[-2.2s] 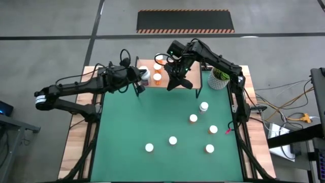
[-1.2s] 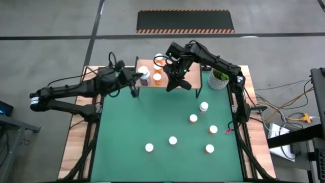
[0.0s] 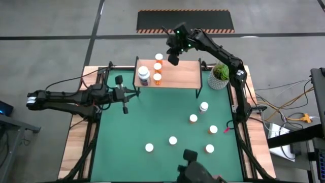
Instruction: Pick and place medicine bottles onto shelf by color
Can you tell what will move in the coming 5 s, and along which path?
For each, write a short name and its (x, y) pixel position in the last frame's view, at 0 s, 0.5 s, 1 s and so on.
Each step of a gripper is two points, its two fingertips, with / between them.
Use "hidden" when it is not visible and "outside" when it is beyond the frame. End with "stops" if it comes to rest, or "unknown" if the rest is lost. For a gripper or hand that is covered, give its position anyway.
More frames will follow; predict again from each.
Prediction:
orange bottle with white cap: (173, 141) (173, 141) (173, 141) (173, 141) (173, 141) (173, 141) (173, 141) (173, 141) (173, 141) (173, 141) (172, 134)
robot's left gripper: (140, 92)/(140, 92) (141, 92)/(141, 92) (141, 92)/(141, 92) (141, 91)/(141, 91) (142, 93)/(142, 93) (144, 106)/(144, 106) (150, 121)/(150, 121) (152, 127)/(152, 127) stops
robot's right gripper: (166, 53)/(167, 53) (164, 58)/(165, 58) (162, 56)/(163, 56) (162, 56)/(162, 56) (164, 68)/(164, 68) (165, 104)/(165, 104) (172, 129)/(172, 129) (173, 145)/(172, 138) (174, 145)/(173, 133) (173, 146)/(171, 135) (171, 144)/(170, 137)

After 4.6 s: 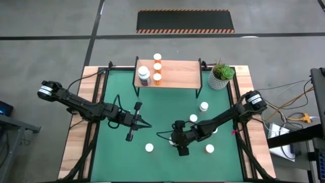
orange bottle with white cap: (173, 141) (171, 132) (171, 117) (174, 83) (173, 70) stops
robot's left gripper: (152, 127)/(152, 127) (151, 124)/(151, 124) (147, 122)/(147, 122) (139, 110)/(139, 110) (135, 109)/(135, 109) stops
robot's right gripper: (172, 146)/(171, 135) (171, 143)/(170, 136) (169, 119)/(168, 112) (172, 83)/(175, 77) (170, 70)/(174, 66) (170, 69)/(174, 64) (171, 70)/(174, 65) (169, 71)/(173, 66) (168, 70)/(172, 65) (167, 69)/(171, 63) (163, 73)/(165, 67)

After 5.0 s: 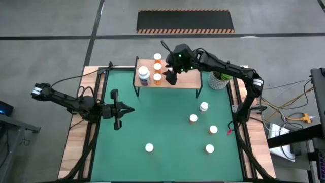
robot's right gripper: (163, 73)/(165, 67) (161, 70)/(163, 67) (162, 65)/(162, 65) (162, 65)/(162, 65) (161, 65)/(161, 65) (160, 63)/(160, 63) (155, 64)/(155, 64) (156, 66)/(156, 66) (156, 65)/(156, 65) (157, 63)/(157, 63) (161, 77)/(161, 77)

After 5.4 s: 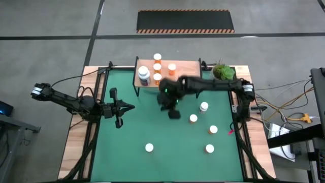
orange bottle with white cap: (149, 148) (149, 148) (149, 148) (149, 148) (149, 148) (151, 142) (158, 122) (166, 96) (175, 69) (178, 60) (179, 61)
robot's right gripper: (161, 110)/(161, 110) (155, 136)/(155, 136) (153, 145)/(151, 137) (151, 153)/(147, 141) (149, 152)/(146, 144) (149, 150)/(147, 143) (157, 113)/(158, 105) (169, 60)/(173, 55) (174, 55)/(178, 50) (176, 59)/(180, 55) (176, 61)/(180, 57)

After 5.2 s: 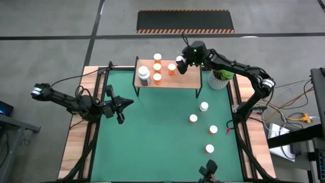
orange bottle with white cap: (180, 62) (180, 63) (180, 63) (178, 63) (176, 63) (173, 63) (173, 63) stops
robot's right gripper: (176, 61)/(180, 57) (176, 60)/(182, 55) (187, 60)/(190, 57) (184, 62)/(184, 62) (181, 61)/(181, 61) (177, 61)/(177, 61) (176, 60)/(176, 60) (173, 56)/(173, 56) (171, 59)/(171, 59) (171, 58)/(171, 58) (170, 56)/(170, 56)

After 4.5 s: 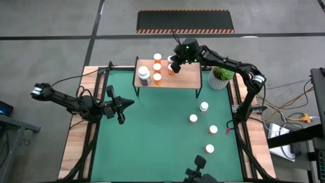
orange bottle with white cap: (193, 119) (193, 119) (193, 119) (193, 119) hidden hidden (193, 119) (193, 119) (192, 119) (186, 116) (182, 95)
robot's right gripper: (171, 58)/(171, 58) (170, 56)/(170, 56) (169, 72)/(169, 72) (179, 106)/(179, 106) (198, 114)/(198, 114) (194, 118)/(196, 116) (190, 120)/(197, 114) (189, 123)/(196, 116) (190, 123)/(194, 118) (182, 121)/(186, 117) (176, 100)/(181, 95)

